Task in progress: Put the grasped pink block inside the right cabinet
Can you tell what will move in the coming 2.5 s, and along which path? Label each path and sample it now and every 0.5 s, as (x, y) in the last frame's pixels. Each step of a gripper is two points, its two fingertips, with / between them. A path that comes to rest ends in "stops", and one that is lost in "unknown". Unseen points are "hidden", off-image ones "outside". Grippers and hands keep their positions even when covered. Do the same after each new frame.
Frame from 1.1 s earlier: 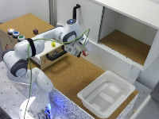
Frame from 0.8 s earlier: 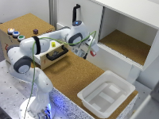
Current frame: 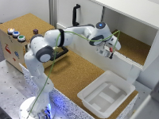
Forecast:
pink block: (112, 50) (117, 49) (120, 48) stops
gripper: (113, 48)/(110, 47) (119, 46)/(116, 45) (121, 46)/(118, 45) (123, 44)/(116, 41) (123, 45)/(115, 42) (113, 46)/(105, 42)

